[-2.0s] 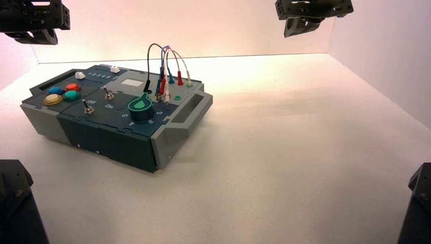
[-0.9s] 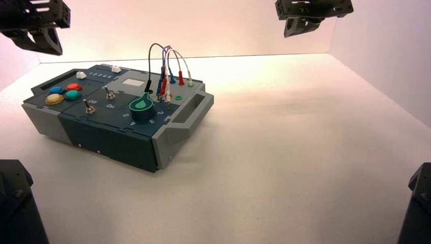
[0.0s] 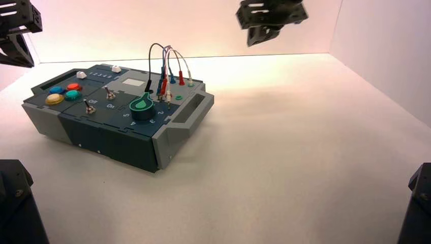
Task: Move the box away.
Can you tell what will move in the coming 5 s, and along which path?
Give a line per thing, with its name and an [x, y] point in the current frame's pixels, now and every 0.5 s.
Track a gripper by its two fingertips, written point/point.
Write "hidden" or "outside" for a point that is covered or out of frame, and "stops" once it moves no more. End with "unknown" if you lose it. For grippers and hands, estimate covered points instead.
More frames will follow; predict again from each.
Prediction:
robot's left gripper: [22, 63]/[22, 63] [23, 69]/[23, 69] [20, 81]/[20, 81] [32, 89]/[32, 89] [40, 95]/[40, 95] [61, 87]/[61, 87] [51, 86]/[51, 86] [41, 77]/[41, 77] [42, 68]/[42, 68] [51, 69]/[51, 69] [62, 74]/[62, 74]
robot's right gripper: [250, 41]/[250, 41] [238, 32]/[238, 32] [231, 31]/[231, 31] [230, 32]/[231, 32] [230, 33]/[231, 33] [231, 33]/[232, 33] [234, 33]/[234, 33] [235, 32]/[235, 32] [235, 32]/[235, 32] [235, 35]/[235, 35] [237, 35]/[237, 35]

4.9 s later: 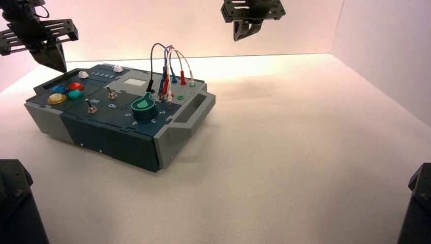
grey control box with buttons and wires: [121, 113] [123, 112] [122, 112] [122, 112] [122, 111] [125, 106] [125, 102] stops
robot's left gripper: [60, 71]/[60, 71] [63, 73]/[63, 73] [73, 64]/[73, 64] [72, 72]/[72, 72] [78, 76]/[79, 76] [91, 70]/[91, 70] [97, 64]/[97, 64] stops
robot's right gripper: [236, 35]/[237, 35] [237, 35]/[237, 35] [238, 36]/[238, 36] [238, 38]/[239, 38] [238, 38]/[239, 38] [238, 38]/[239, 38] [239, 39]/[239, 39] [214, 34]/[214, 34] [192, 42]/[193, 42] [170, 66]/[170, 66] [179, 89]/[179, 89]

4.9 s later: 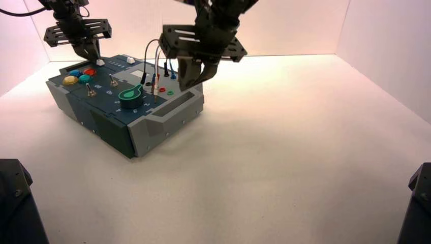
grey control box with buttons and wires: [125, 101] [125, 101] [126, 101] [127, 100] [131, 97] [144, 91] [148, 89] [151, 87] [150, 87] [149, 87] [146, 86]
robot's left gripper: [98, 63]/[98, 63] [98, 63]/[98, 63] [100, 62]/[100, 62] [100, 61]/[101, 60] [102, 57]/[103, 57] [104, 54]/[104, 54] [105, 51]/[105, 51] stops
robot's right gripper: [178, 86]/[178, 86] [179, 97]/[179, 96] [176, 95]/[176, 95] [191, 93]/[191, 93] [195, 91]/[195, 91] [213, 76]/[213, 76] [225, 59]/[225, 59] [224, 58]/[224, 58] [220, 55]/[221, 55] [215, 74]/[216, 74] [210, 71]/[210, 71]

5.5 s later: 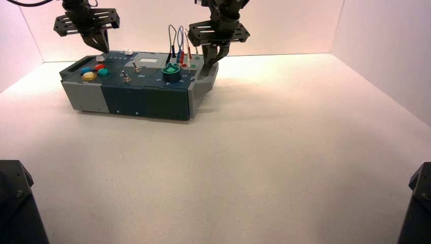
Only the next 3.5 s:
robot's left gripper: [106, 46]/[106, 46] [106, 47]/[106, 47] [101, 37]/[101, 37] [93, 32]/[93, 32] [88, 23]/[88, 23] [83, 24]/[83, 24] [81, 20]/[81, 20] [92, 29]/[92, 29]
robot's right gripper: [205, 66]/[205, 66] [207, 65]/[207, 65] [212, 63]/[213, 63] [223, 46]/[223, 46] [255, 38]/[255, 37] [264, 32]/[264, 32] [277, 32]/[277, 32] [278, 31]/[278, 31]

